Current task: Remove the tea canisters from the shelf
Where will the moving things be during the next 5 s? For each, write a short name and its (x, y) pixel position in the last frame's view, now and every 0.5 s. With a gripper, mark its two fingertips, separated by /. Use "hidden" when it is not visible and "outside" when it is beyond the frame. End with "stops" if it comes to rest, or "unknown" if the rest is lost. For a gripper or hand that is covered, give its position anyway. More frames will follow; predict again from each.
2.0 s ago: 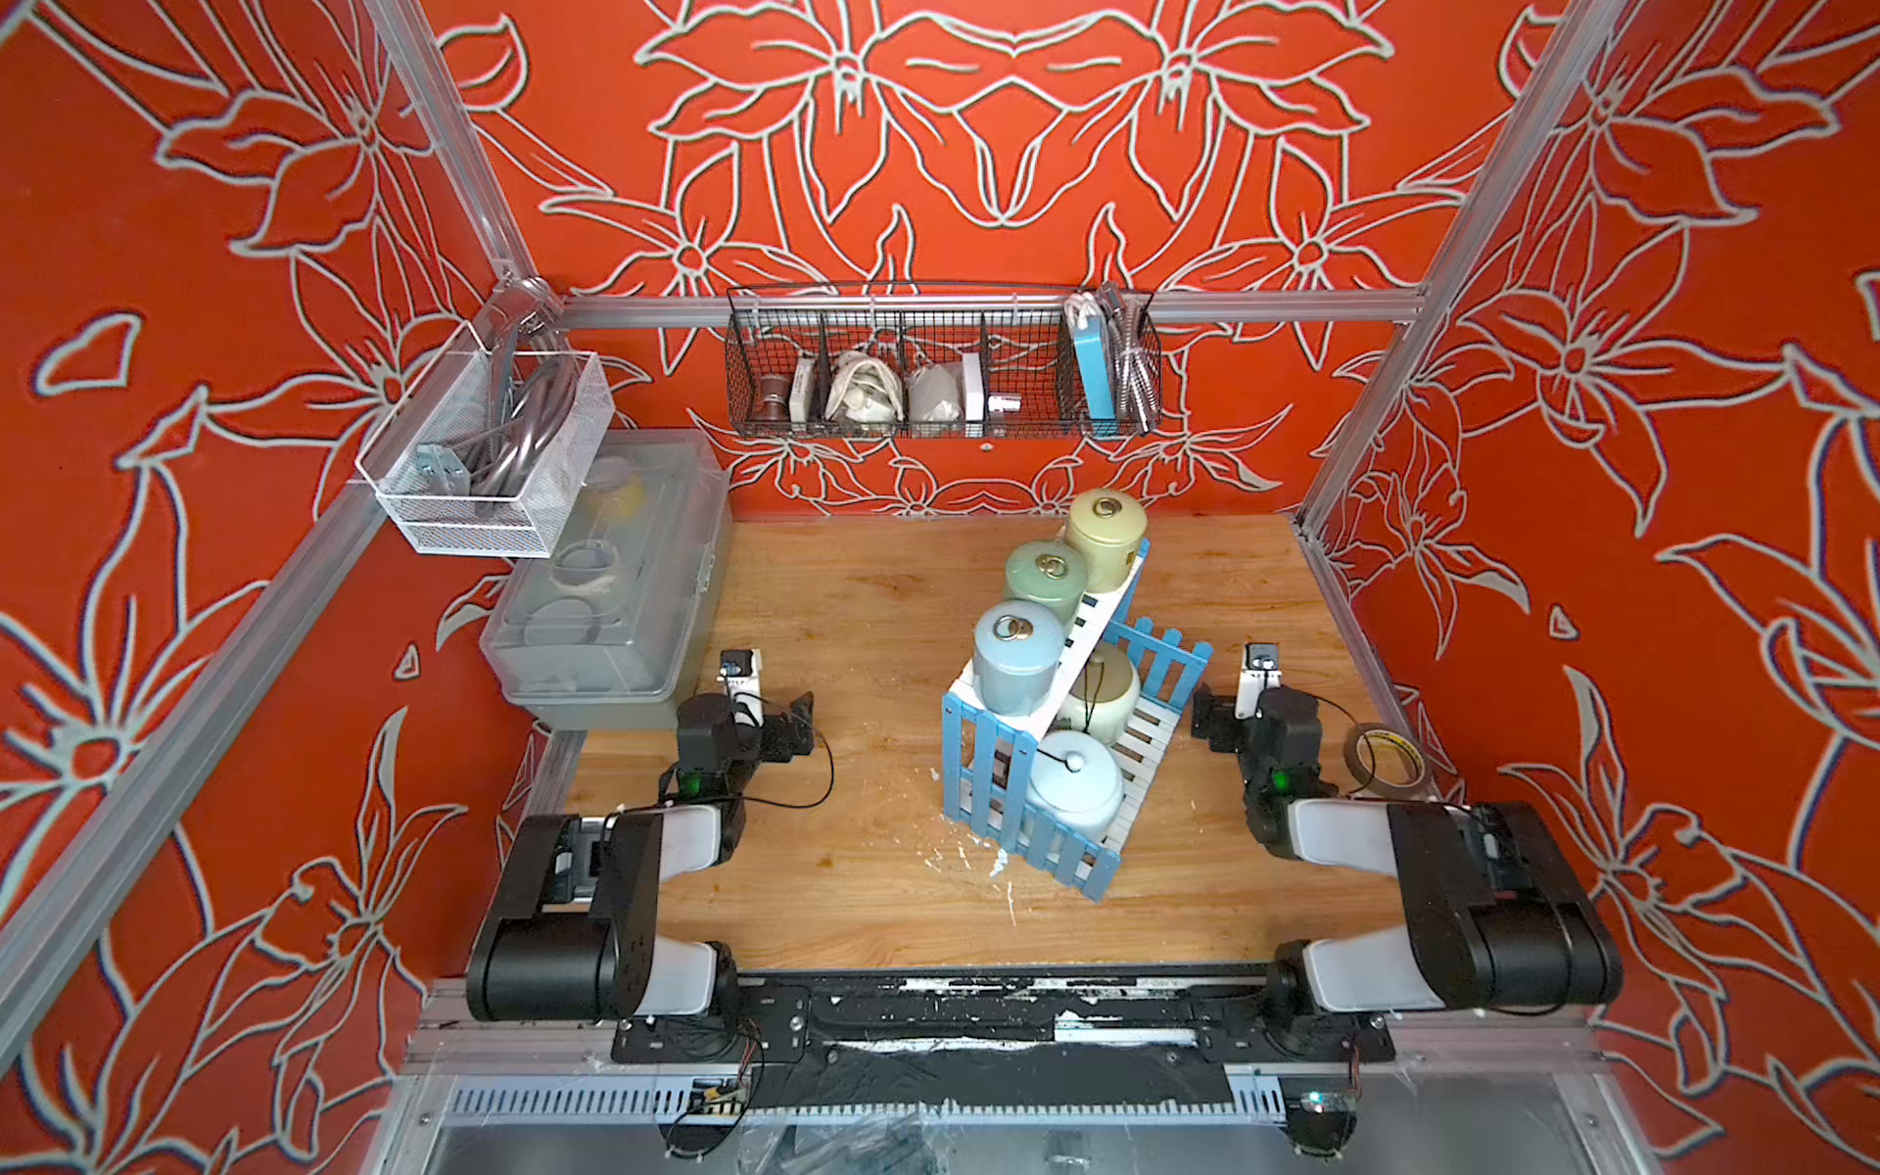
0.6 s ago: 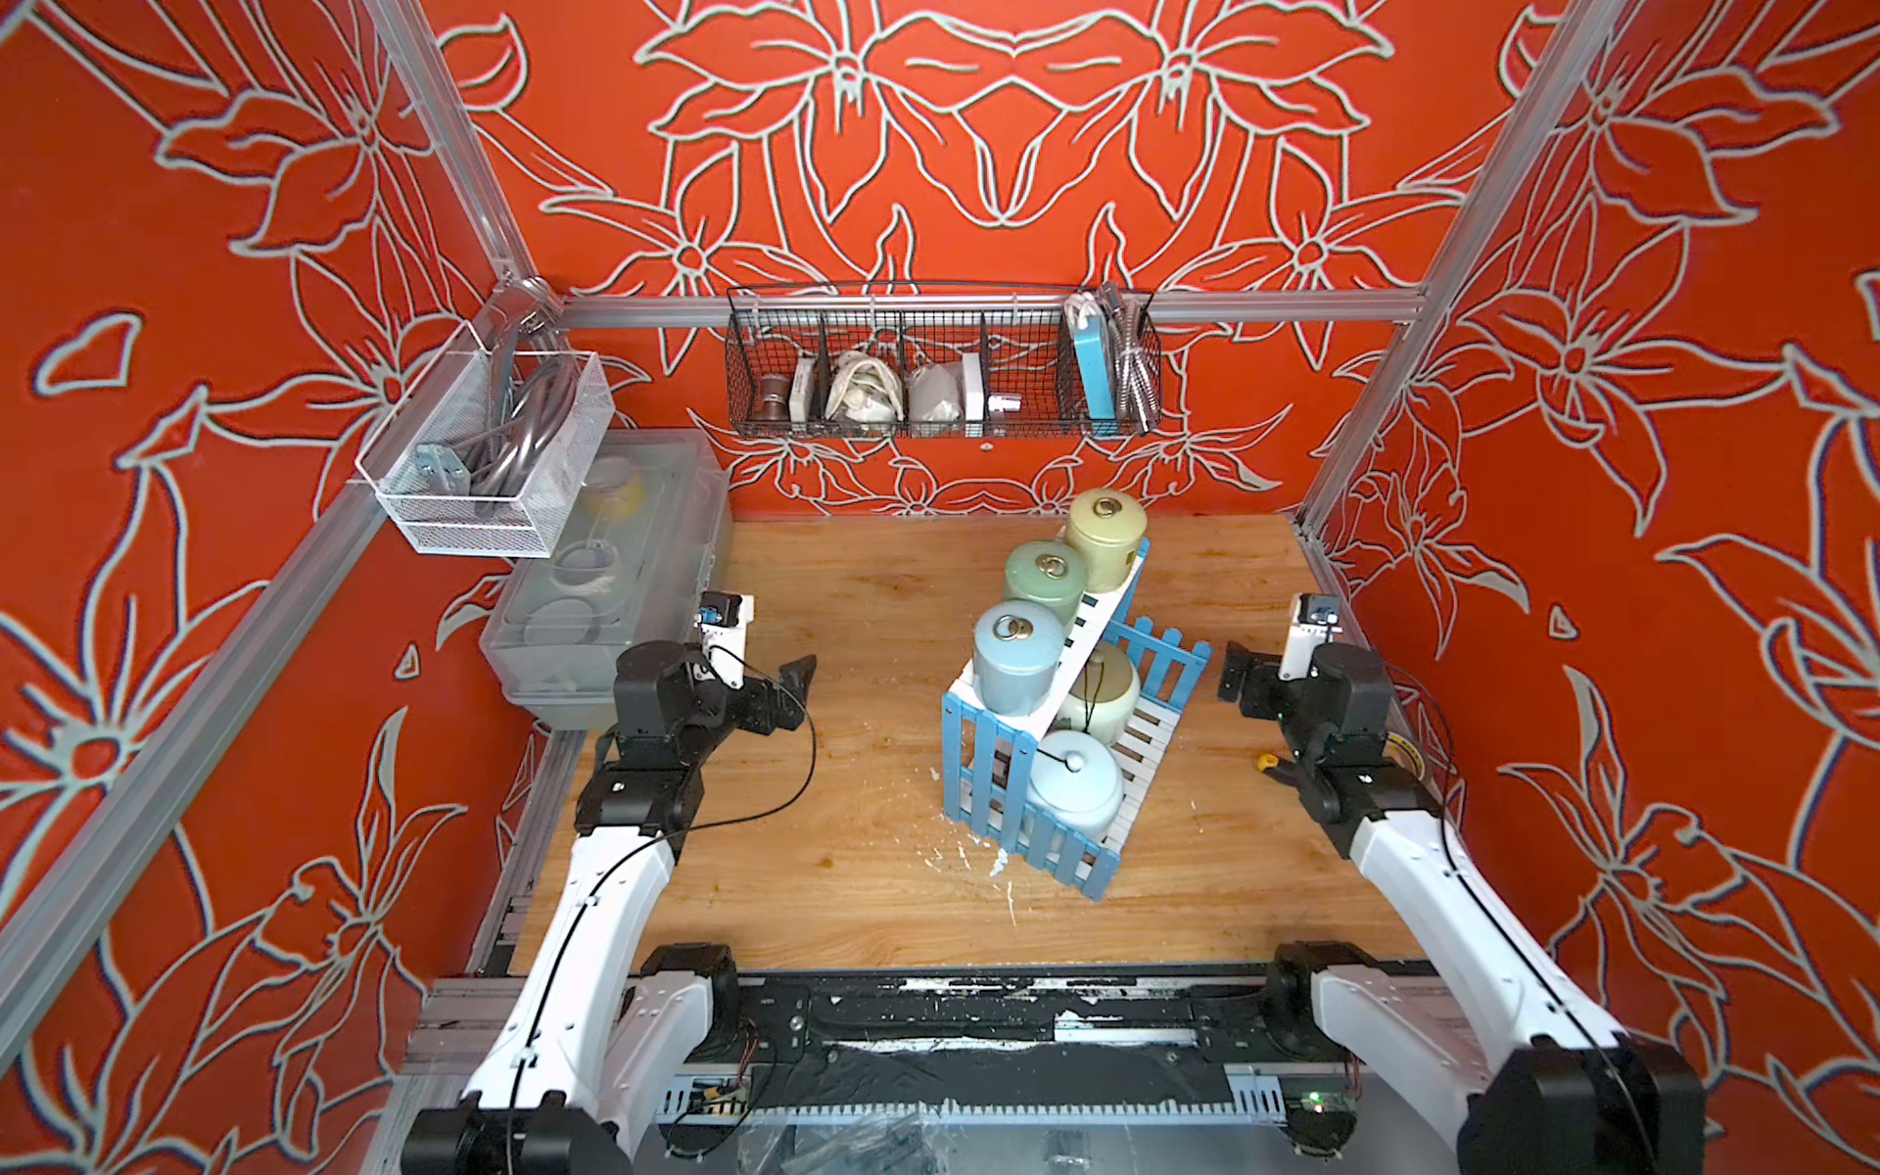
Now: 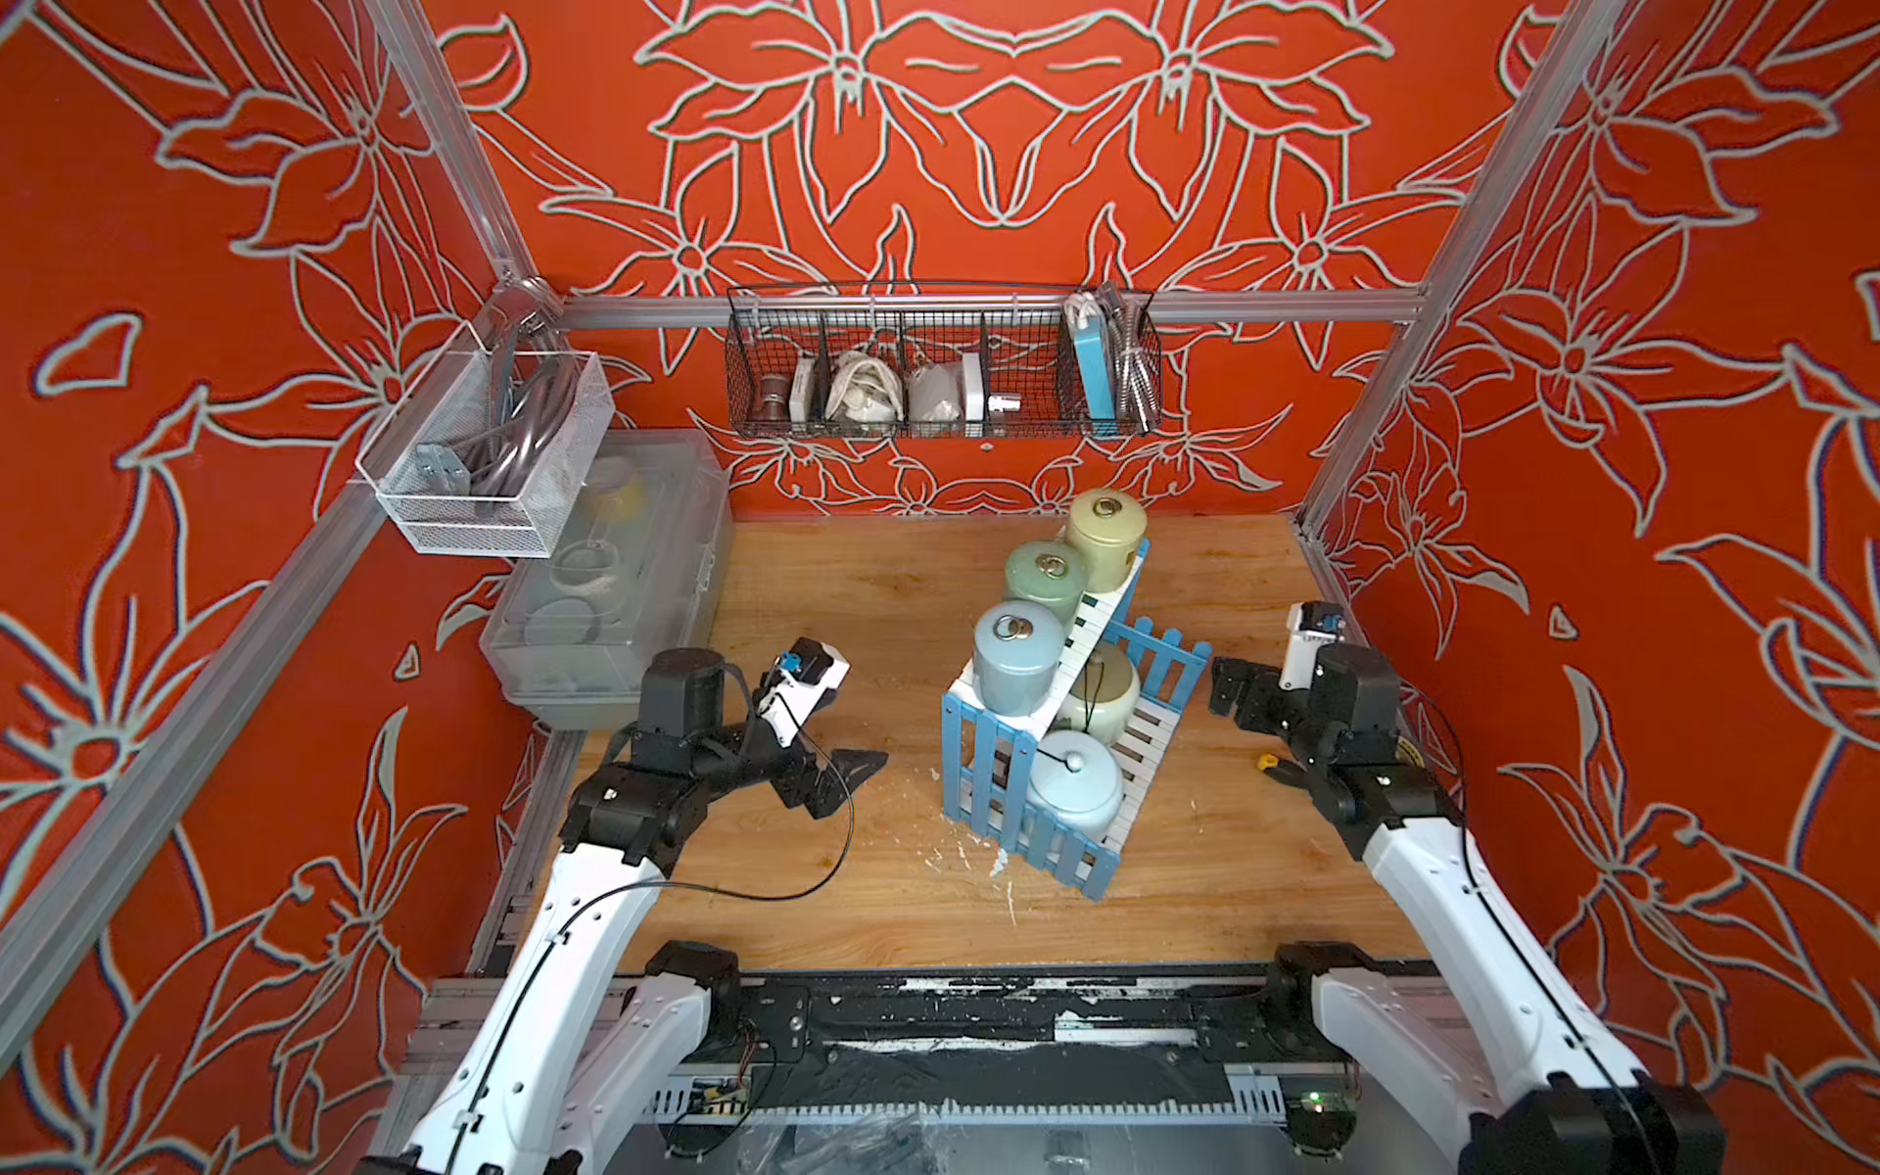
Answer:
blue and white shelf: (1066, 723) (1066, 723) (1066, 723) (1064, 720) (1050, 702) (1038, 680) (1027, 674) stops
small green tea canister: (1043, 590) (1043, 590) (1043, 590) (1042, 587) (1033, 563) (1024, 539) (1012, 533) stops
small blue tea canister: (1016, 655) (1016, 655) (1016, 655) (1014, 651) (993, 620) (972, 583) (952, 573) (937, 568) stops
large pale blue canister: (1069, 787) (1069, 787) (1069, 787) (1066, 785) (1045, 763) (1019, 739) (999, 733) (983, 731) stops
large cream canister: (1093, 693) (1093, 693) (1093, 693) (1092, 692) (1086, 680) (1079, 667) (1070, 668) (1063, 673) stops
robot's left gripper: (836, 698)/(884, 758) (894, 715)/(924, 792) (932, 698)/(959, 770) (926, 669)/(969, 727) (890, 642)/(946, 683) (862, 612)/(927, 637) (807, 626)/(877, 644) (772, 693)/(841, 704) stops
robot's right gripper: (1217, 662)/(1295, 676) (1187, 654)/(1257, 664) (1164, 647)/(1229, 657) (1153, 645)/(1214, 653) (1154, 640)/(1214, 646) (1146, 653)/(1189, 652) (1168, 663)/(1184, 662) (1156, 680)/(1167, 679) (1141, 701)/(1184, 694) (1124, 675)/(1161, 664) (1134, 673)/(1144, 670)

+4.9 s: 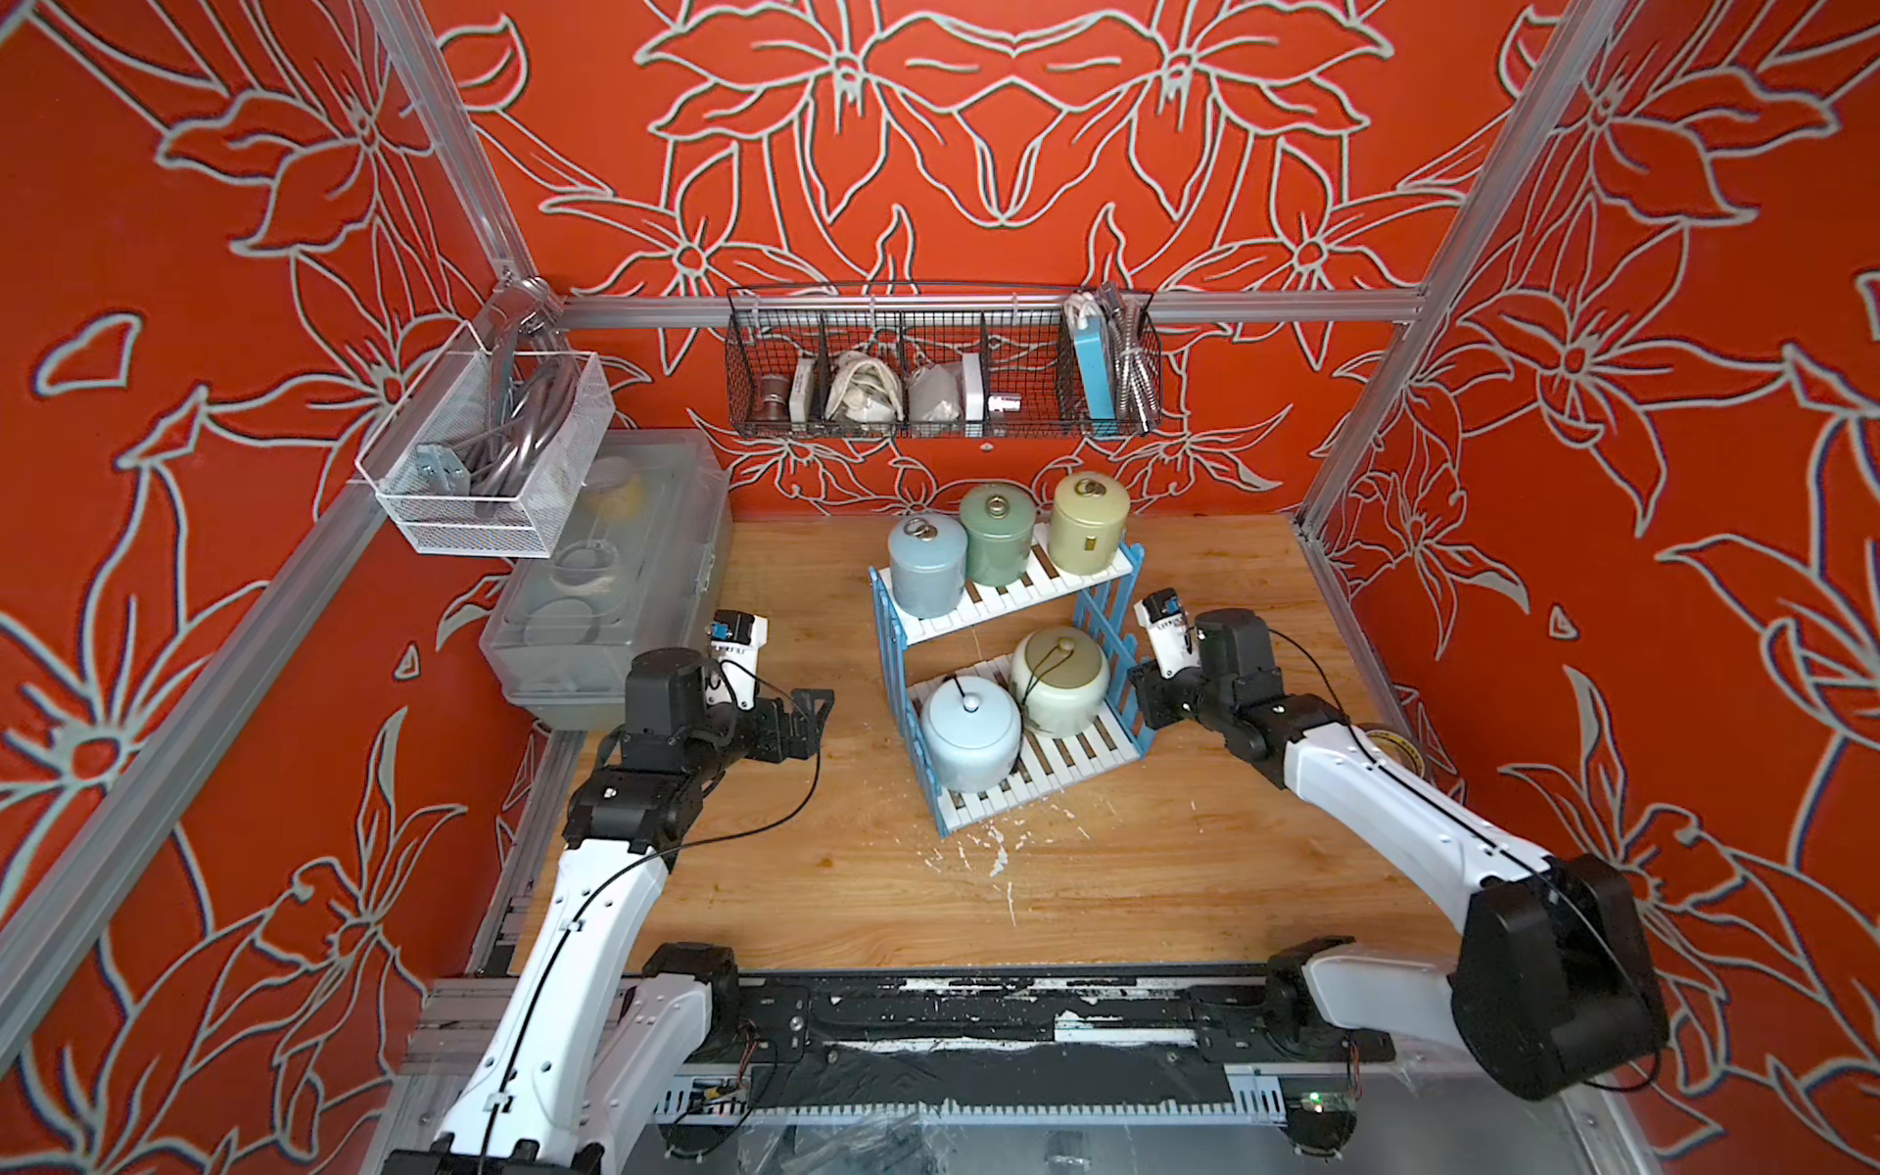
blue and white shelf: (1014, 676) (1043, 687) (1030, 660) (1009, 623) (995, 596) stops
small yellow tea canister: (1087, 523) (1131, 543) (1118, 527) (1092, 493) (1074, 469) stops
small green tea canister: (996, 532) (1034, 543) (1024, 516) (1002, 481) (988, 457) stops
small blue tea canister: (925, 564) (960, 564) (950, 528) (930, 489) (918, 464) stops
large pale blue canister: (969, 731) (987, 737) (968, 704) (948, 664) (938, 636) stops
large cream canister: (1057, 679) (1087, 699) (1074, 680) (1053, 648) (1039, 623) stops
robot's left gripper: (760, 687)/(830, 696) (760, 685)/(831, 695) (762, 685)/(833, 695) (761, 688)/(832, 698) (764, 687)/(835, 698) (779, 693)/(846, 711) (783, 692)/(849, 715) (784, 696)/(852, 732) (776, 654)/(848, 686) stops
robot's right gripper: (1133, 673)/(1143, 670) (1162, 703)/(1173, 702) (1145, 703)/(1157, 703) (1112, 653)/(1123, 654) (1101, 631)/(1112, 632) (1095, 620)/(1107, 620) (1120, 578)/(1168, 577) (1124, 551)/(1206, 528) (1090, 509)/(1171, 482) (1054, 454)/(1130, 433) (1039, 451)/(1111, 435)

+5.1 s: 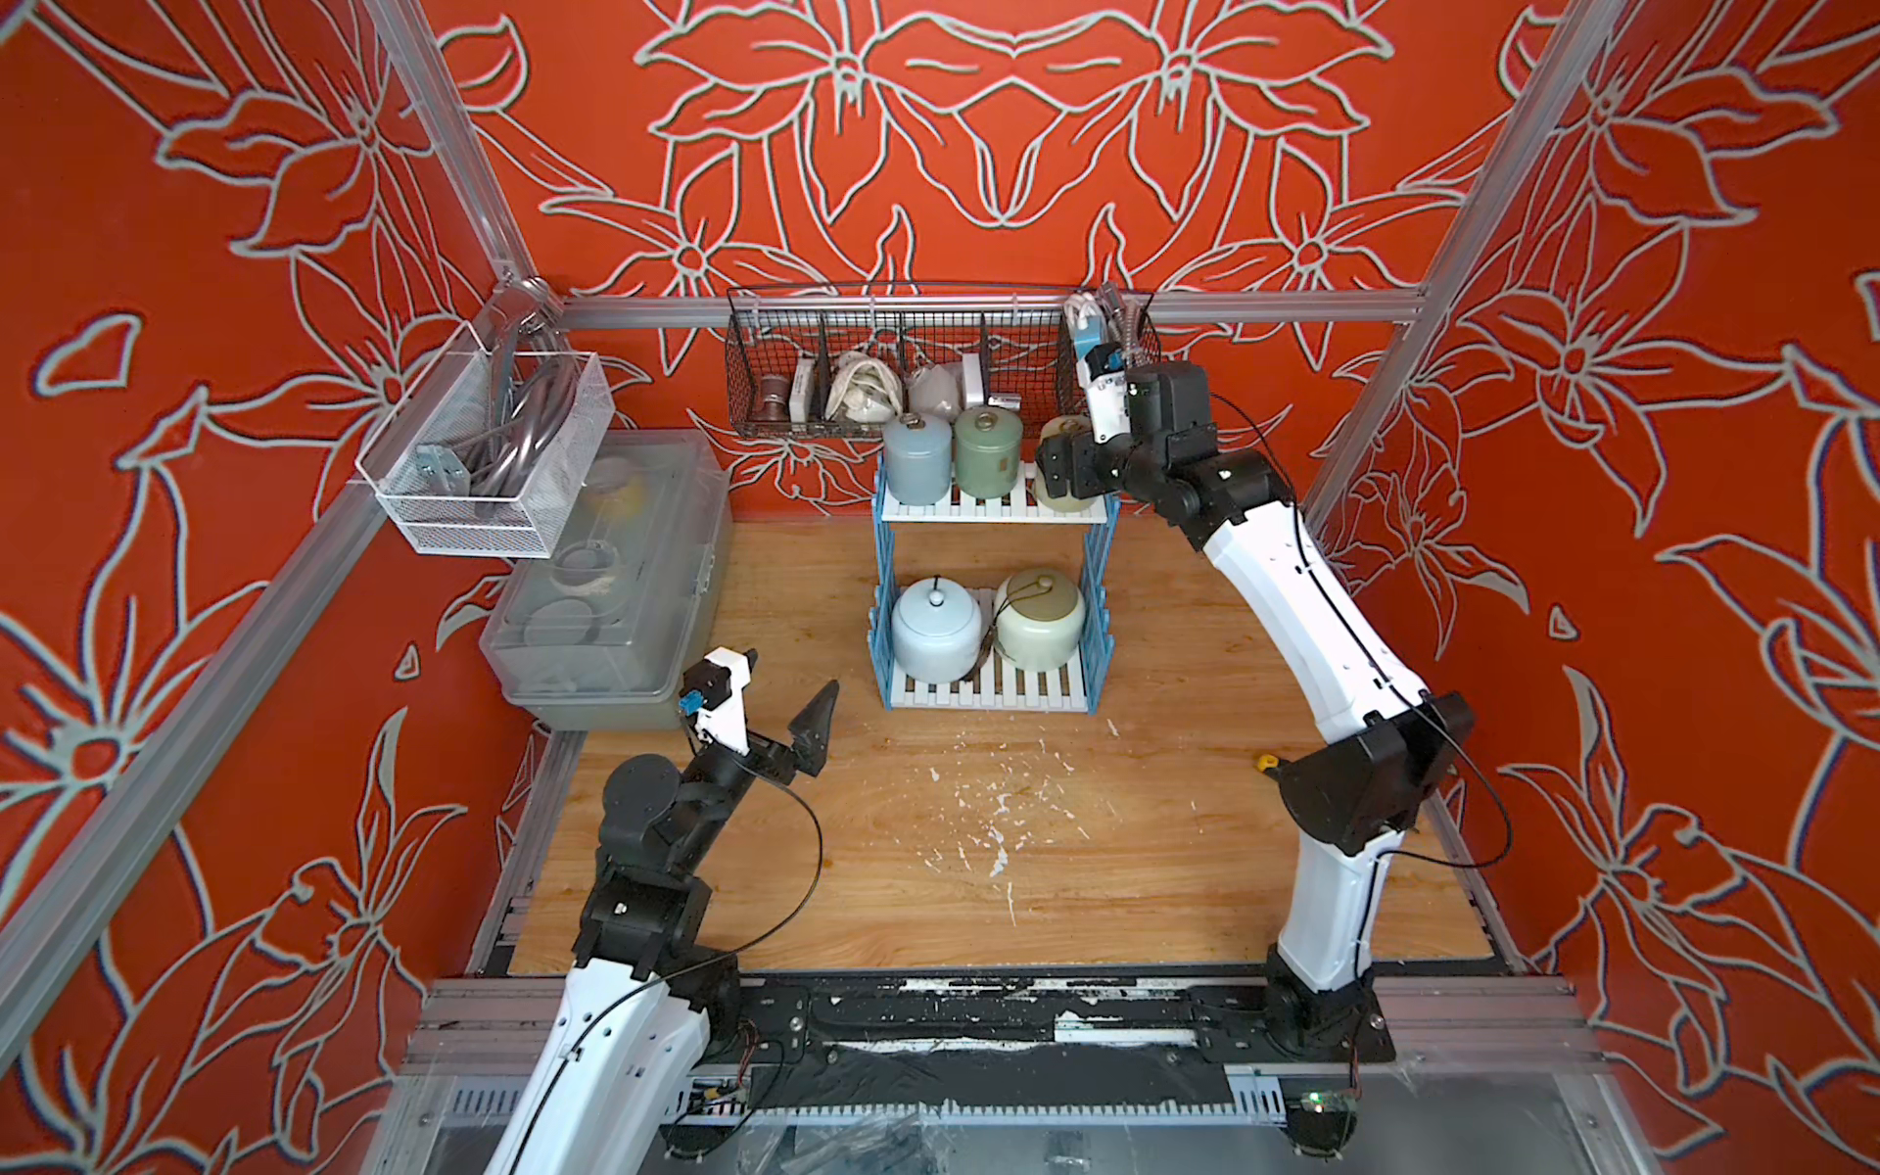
small yellow tea canister: (1069, 464) (1069, 464) (1075, 482) (1111, 525) (1150, 602) (1172, 702) (1199, 748) (1210, 774) stops
robot's right gripper: (1039, 452)/(1107, 437) (1042, 453)/(1103, 439) (1053, 469)/(1114, 456) (1086, 505)/(1149, 489) (1127, 605)/(1190, 585) (1148, 694)/(1211, 682) (1178, 750)/(1245, 748) (1186, 767)/(1253, 772) (1189, 769)/(1255, 778) (1181, 765)/(1257, 776) (1184, 730)/(1262, 740)

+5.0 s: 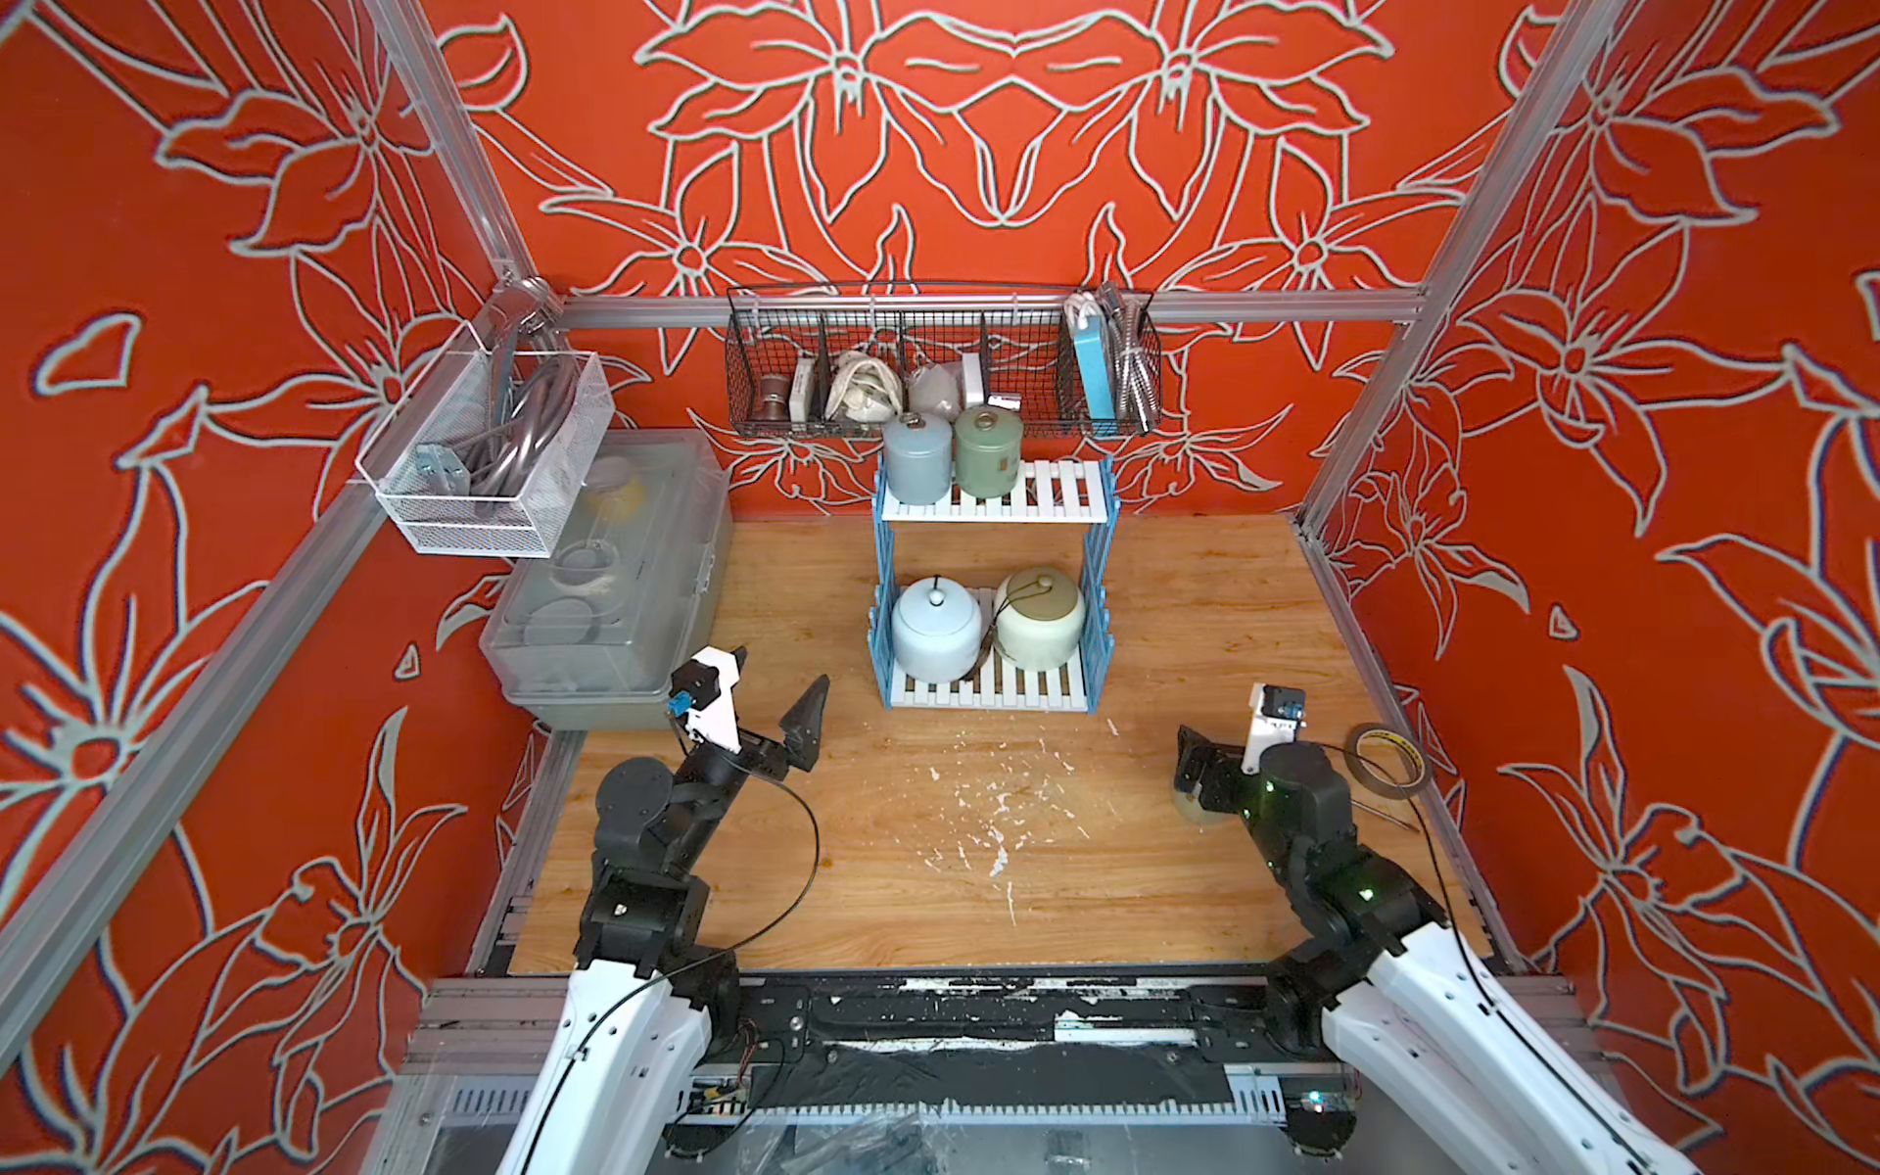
small green tea canister: (987, 452) (987, 452) (987, 452) (987, 452) (987, 452) (987, 452) (987, 452) (987, 450) (990, 449) (1012, 472) (1061, 521)
robot's right gripper: (1184, 730)/(1262, 740) (1146, 660)/(1224, 647) (1079, 538)/(1152, 510) (1023, 482)/(1087, 453) (988, 432)/(1048, 407) (949, 414)/(1007, 392) (951, 417)/(1002, 399) (953, 429)/(1008, 410) (958, 441)/(1011, 420) (973, 455)/(1028, 433) (1027, 501)/(1086, 475)

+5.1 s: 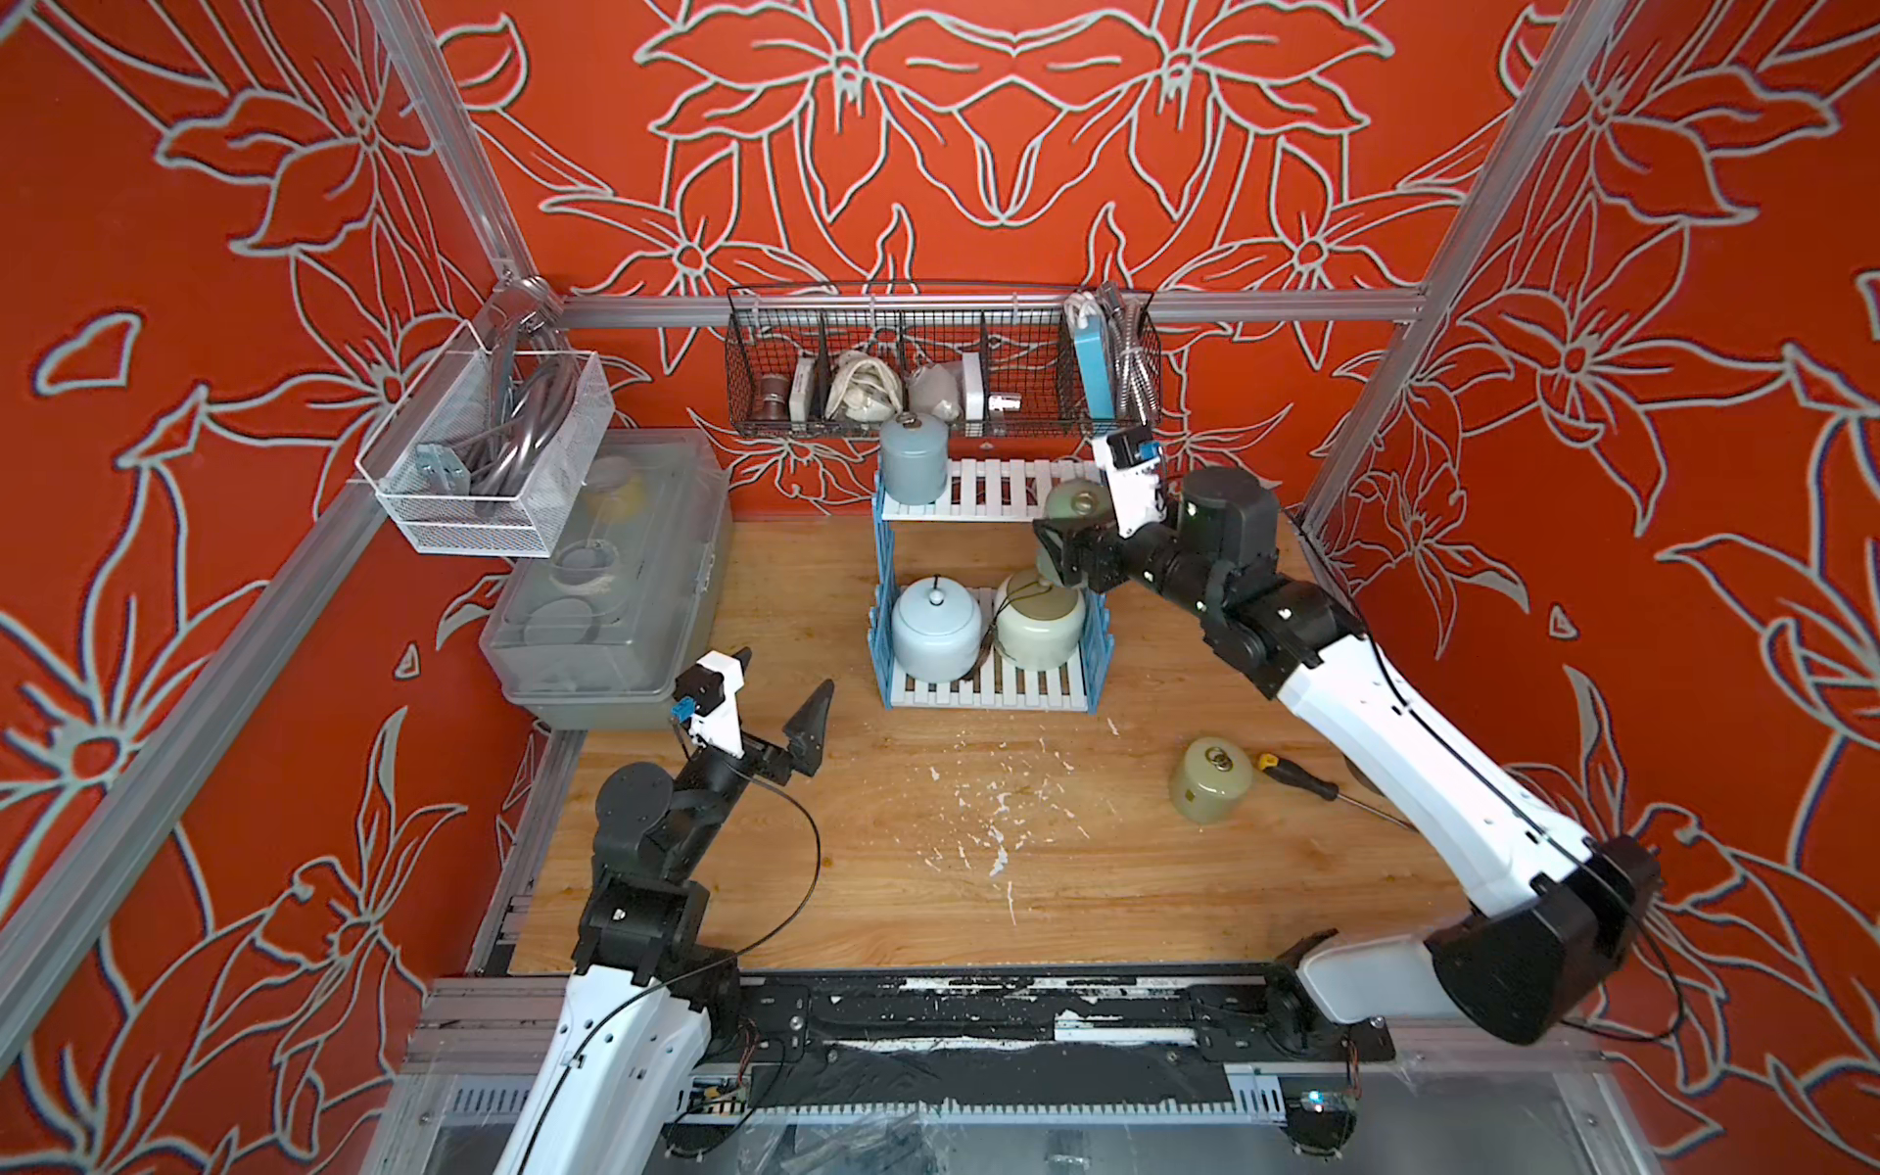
small green tea canister: (1072, 532) (1108, 637) (1127, 719) (1134, 759) (1131, 775) stops
robot's left gripper: (752, 652)/(830, 682) (751, 651)/(829, 681) (749, 651)/(827, 680) (750, 651)/(827, 680) (752, 651)/(829, 682) (751, 651)/(828, 682) (751, 651)/(828, 681) (756, 651)/(833, 680) (776, 597)/(854, 635) (818, 531)/(887, 572) (848, 482)/(913, 516)
robot's right gripper: (1037, 524)/(1096, 497) (1073, 630)/(1131, 600) (1088, 718)/(1143, 687) (1101, 762)/(1156, 735) (1097, 762)/(1151, 737) (1094, 769)/(1148, 745) (1089, 762)/(1151, 737) (1095, 720)/(1161, 696) (1138, 683)/(1215, 662) (1185, 694)/(1273, 671) (1201, 719)/(1292, 696)

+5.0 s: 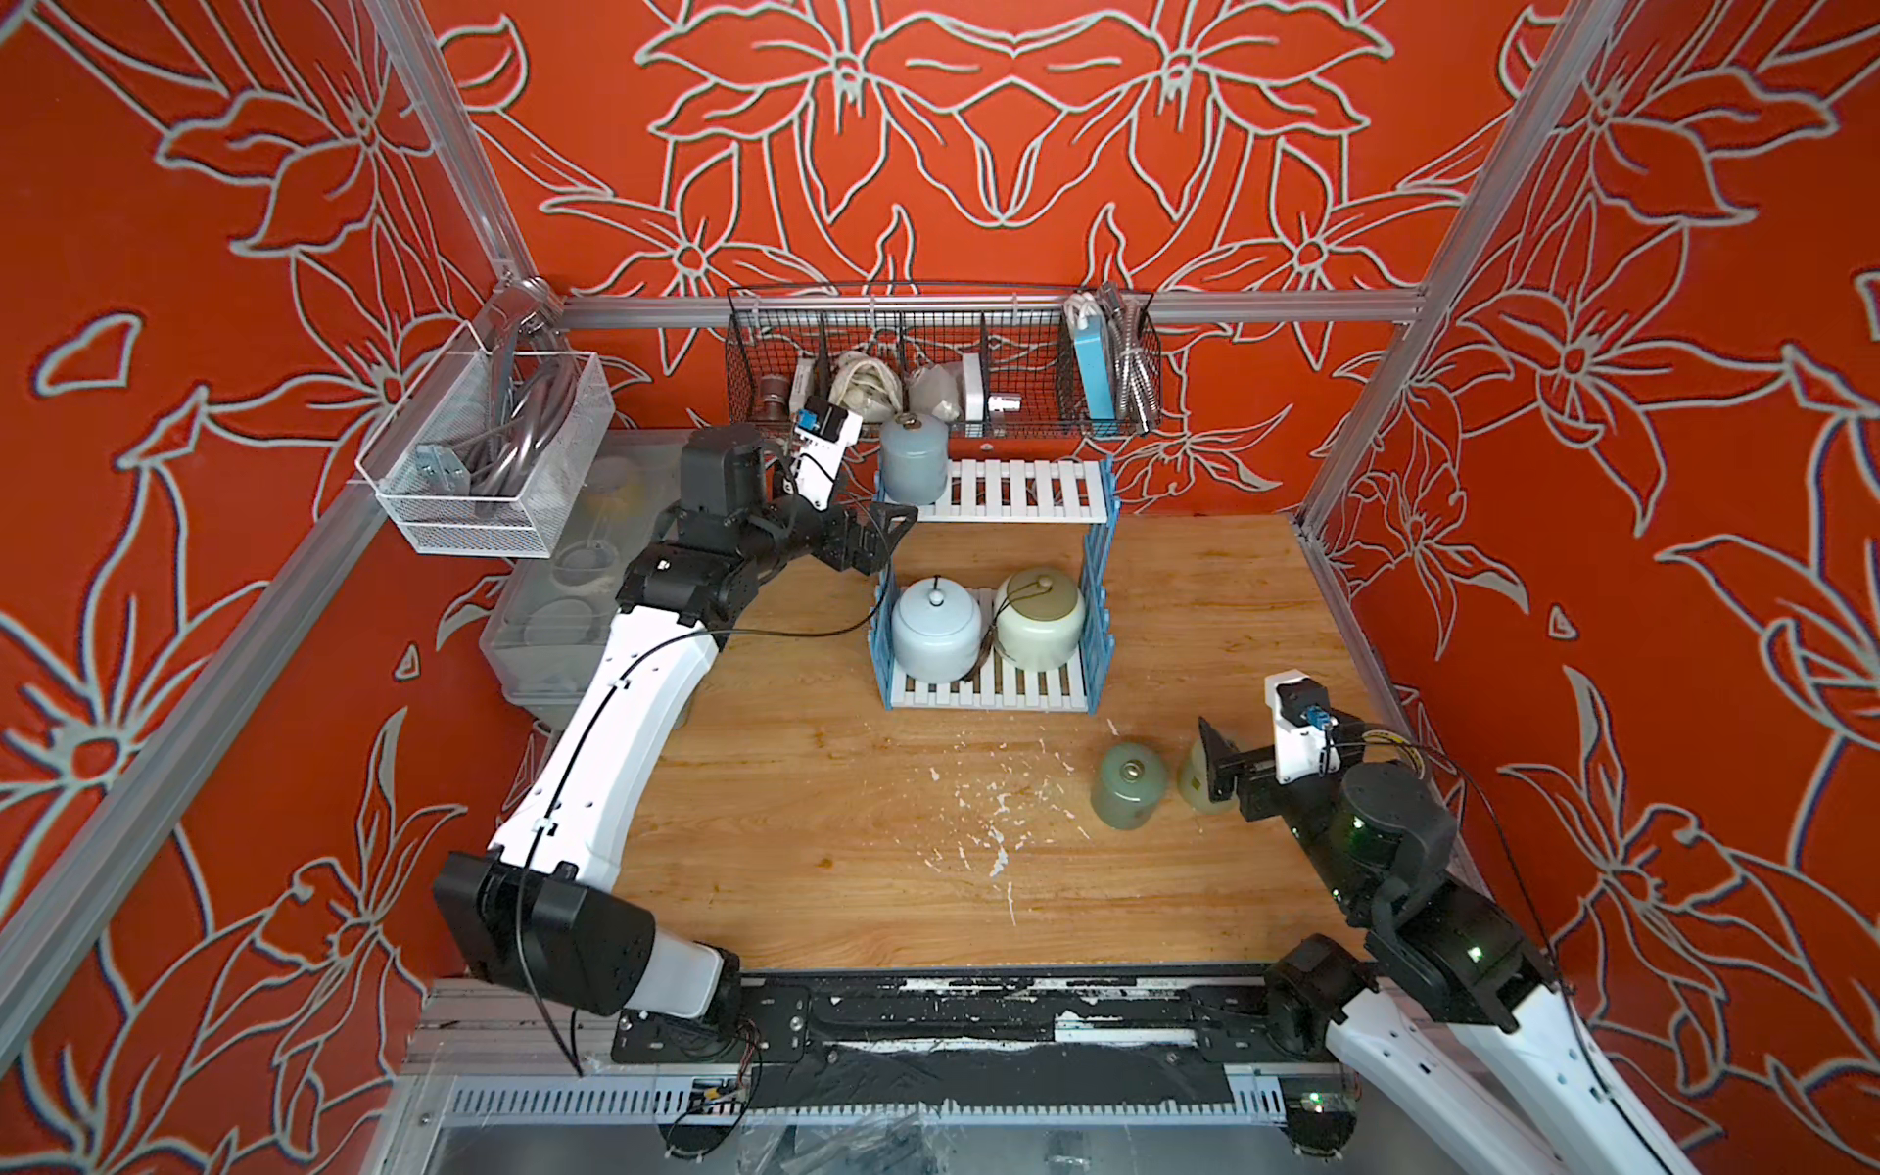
small blue tea canister: (913, 458) (913, 458) (913, 458) (913, 458) (914, 461) (920, 479) (938, 548) (965, 656) (988, 710) (1005, 746) (1022, 775)
robot's left gripper: (849, 479)/(915, 513) (872, 446)/(934, 472) (890, 430)/(949, 450) (902, 426)/(951, 442) (903, 427)/(951, 443) (904, 431)/(951, 457) (928, 494)/(969, 542) (978, 617)/(1001, 686) (1002, 676)/(1017, 745) (1018, 713)/(1031, 778) (1034, 745)/(1046, 807)

